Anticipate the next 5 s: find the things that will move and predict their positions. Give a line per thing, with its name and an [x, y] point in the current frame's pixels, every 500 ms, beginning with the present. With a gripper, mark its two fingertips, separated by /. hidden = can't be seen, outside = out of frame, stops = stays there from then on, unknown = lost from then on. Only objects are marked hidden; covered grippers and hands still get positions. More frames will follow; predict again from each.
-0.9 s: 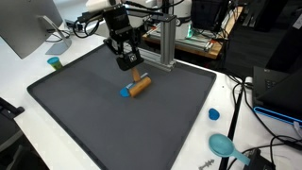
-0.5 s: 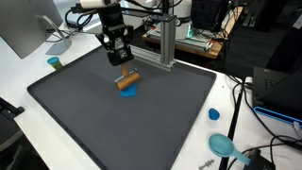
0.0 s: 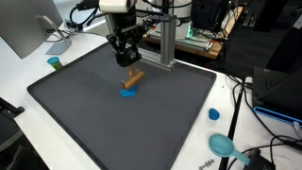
wooden roller with black grip block: [131, 71] [127, 73] [127, 79] [127, 80] [126, 78] [121, 71] [123, 54] [125, 36] [139, 24] [137, 25] [138, 20]
gripper: [125, 58]/[134, 53] [122, 59]/[131, 54] [122, 68]/[131, 63] [123, 69]/[132, 65] [121, 68]/[131, 64] [116, 64]/[126, 61] [113, 61]/[123, 58] [105, 18]/[118, 18] outside [128, 2]/[139, 3] outside

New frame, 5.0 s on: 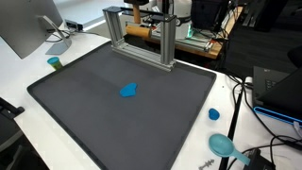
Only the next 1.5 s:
wooden roller with black grip block: [138, 20] [142, 19] [146, 21] [148, 23]
gripper: outside outside [140, 0]/[147, 2] [141, 4]/[149, 5]

